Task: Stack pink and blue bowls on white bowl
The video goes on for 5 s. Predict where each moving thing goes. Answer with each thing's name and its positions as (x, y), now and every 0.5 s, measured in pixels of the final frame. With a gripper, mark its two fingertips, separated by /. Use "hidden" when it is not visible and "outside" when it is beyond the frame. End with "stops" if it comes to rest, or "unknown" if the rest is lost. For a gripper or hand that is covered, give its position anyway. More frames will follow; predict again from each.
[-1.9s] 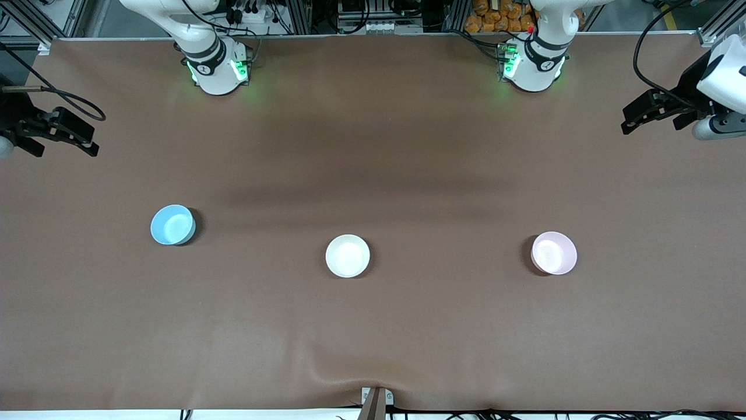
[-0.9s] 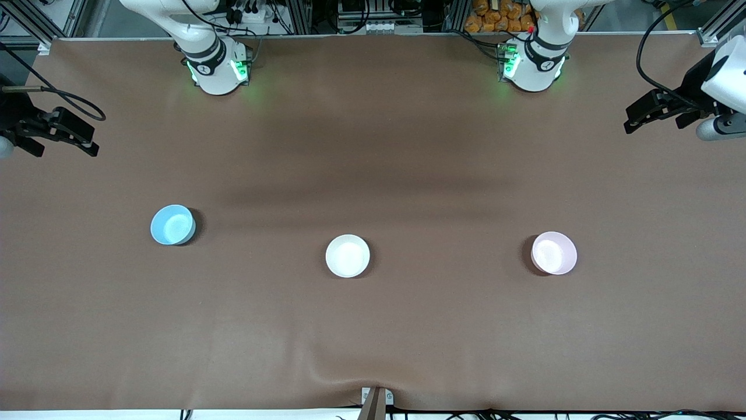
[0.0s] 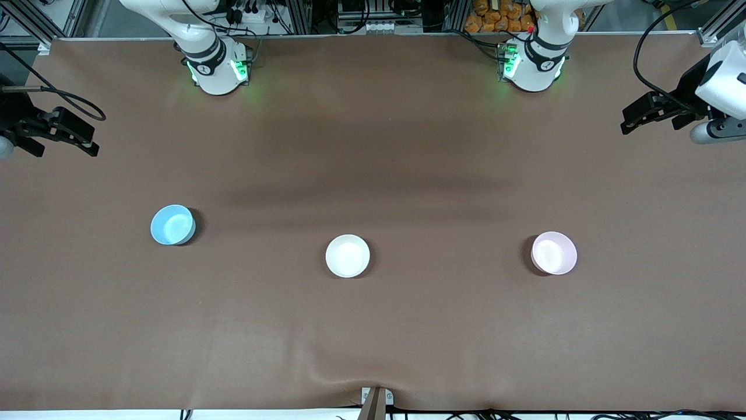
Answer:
pink bowl: (554, 253) (554, 253) (554, 253) (554, 253) (554, 253) (554, 253) (554, 253) (554, 253) (554, 253) (551, 251) (538, 245)
robot's left gripper: (625, 131)/(671, 126) (625, 131)/(672, 126) (624, 132)/(670, 127) (623, 154)/(666, 147) (609, 195)/(646, 188) (584, 229)/(616, 222) (568, 242)/(597, 236) (560, 247)/(587, 241) (558, 248)/(573, 245) (565, 248)/(566, 248) (557, 244)/(558, 244)

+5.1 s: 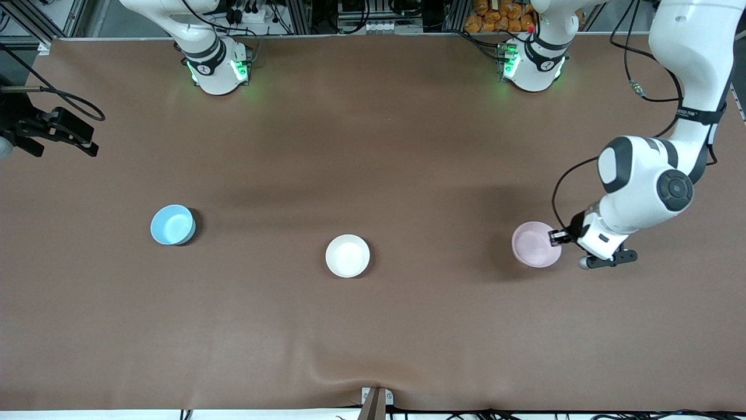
pink bowl: (536, 244) (480, 238) (400, 227) (364, 235) (348, 245) (345, 251) stops
robot's left gripper: (552, 243)/(553, 243) (495, 233)/(496, 233) (411, 218)/(412, 218) (380, 230)/(381, 229) (362, 239)/(363, 238) (361, 241)/(362, 241) (350, 247)/(368, 239) (390, 245)/(419, 227) (499, 205)/(535, 183) (590, 173)/(630, 154) (617, 170)/(658, 154)
robot's right gripper: (44, 152)/(94, 152) (44, 152)/(94, 152) (44, 152)/(94, 152) (44, 152)/(94, 152) (44, 152)/(94, 152) (44, 152)/(94, 152) (44, 152)/(94, 152) (50, 172)/(96, 174) (56, 202)/(97, 203) (97, 215)/(130, 215) (120, 227)/(143, 226)

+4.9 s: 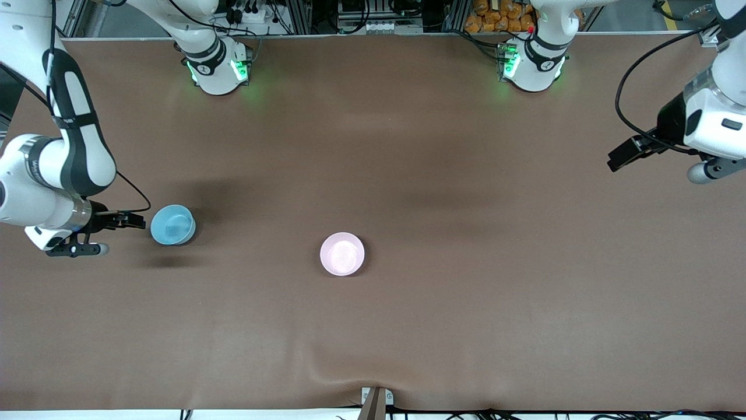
blue bowl: (173, 225) (173, 225) (172, 226) (171, 229) (182, 229) (211, 243) (265, 253) (322, 252) (330, 253) (337, 253) (338, 255)
robot's right gripper: (114, 226)/(141, 225) (131, 230)/(149, 229) (142, 229)/(154, 229) (148, 229)/(150, 229) (160, 226)/(160, 226) (194, 236)/(195, 236) (245, 242)/(246, 242) (304, 239)/(304, 240) (312, 241)/(313, 242) (320, 240)/(320, 240) (320, 243)/(321, 243)

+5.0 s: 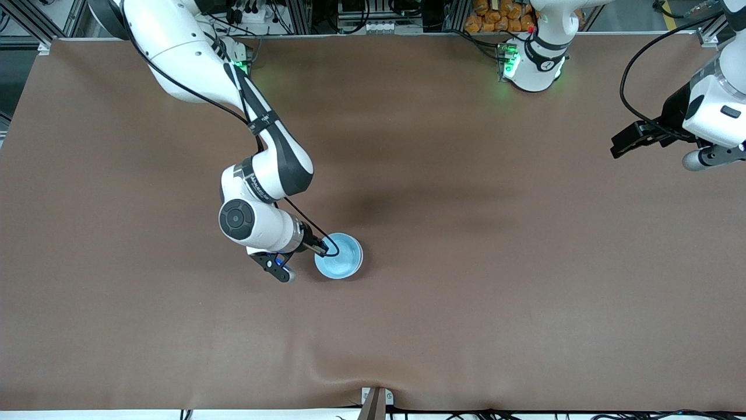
robot's left gripper: (615, 154)/(658, 143) (614, 154)/(657, 143) (611, 154)/(654, 144) (610, 155)/(653, 144) (609, 155)/(652, 145) (566, 160)/(609, 154) (564, 164)/(607, 158) (613, 156)/(658, 150) (629, 147)/(674, 140) (640, 135)/(686, 126) (645, 136)/(690, 127)
robot's right gripper: (320, 243)/(321, 243) (323, 242)/(324, 243) (311, 238)/(329, 250) (248, 250)/(276, 271) (141, 244)/(174, 257) (77, 199)/(118, 211) (61, 166)/(105, 175) (60, 152)/(105, 157) (50, 152)/(97, 156) stops

